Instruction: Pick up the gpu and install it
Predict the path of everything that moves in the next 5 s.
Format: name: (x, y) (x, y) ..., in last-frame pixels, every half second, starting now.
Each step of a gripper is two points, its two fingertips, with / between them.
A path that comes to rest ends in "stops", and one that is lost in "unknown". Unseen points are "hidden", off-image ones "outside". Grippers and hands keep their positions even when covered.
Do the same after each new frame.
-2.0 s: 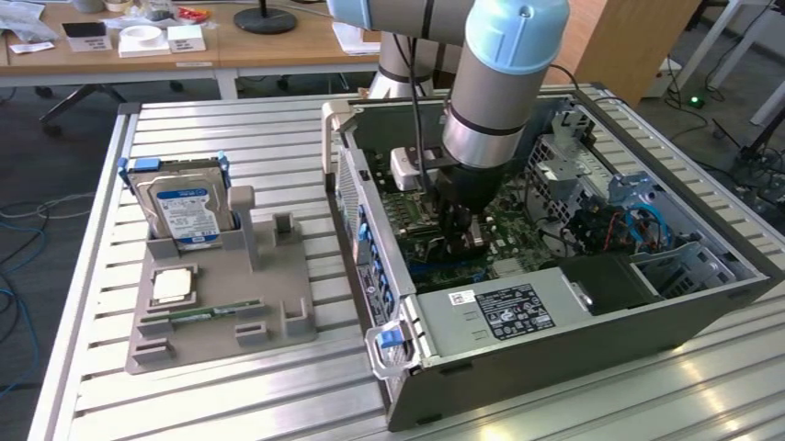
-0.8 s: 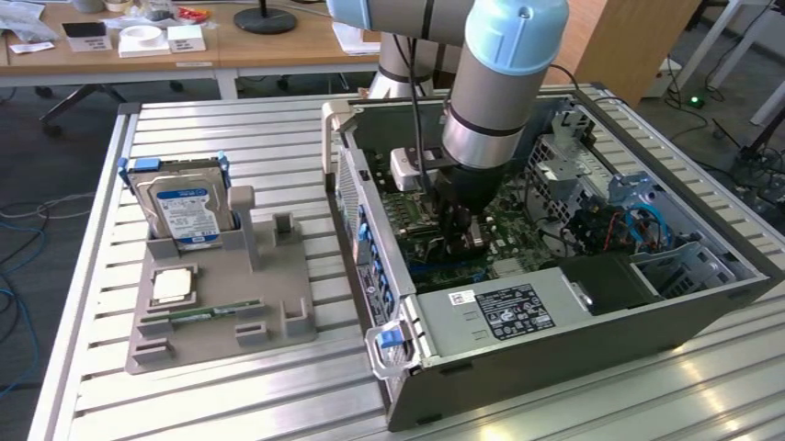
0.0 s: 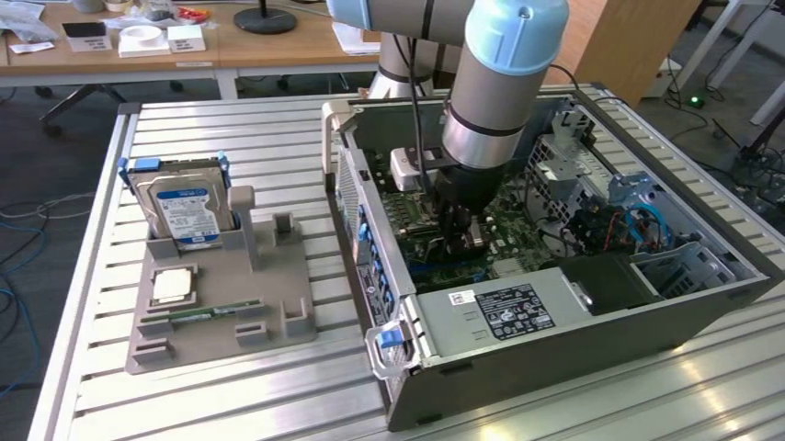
gripper: (441, 248)/(445, 258) (441, 248)/(445, 258) (441, 248)/(445, 258) (441, 248)/(445, 258) (441, 248)/(445, 258) (441, 248)/(445, 258) (441, 248)/(445, 258) (439, 240)/(448, 264) (438, 236)/(450, 267) stops

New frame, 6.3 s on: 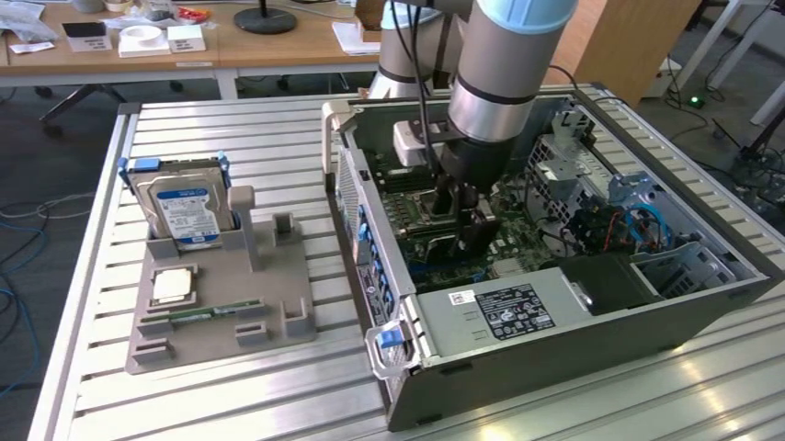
gripper: (441, 217)/(457, 254) (443, 209)/(460, 247) (445, 201)/(462, 240) (446, 197)/(464, 235) (446, 195)/(464, 234) (446, 195)/(464, 234) (446, 195)/(464, 234) (447, 194)/(465, 232) stops

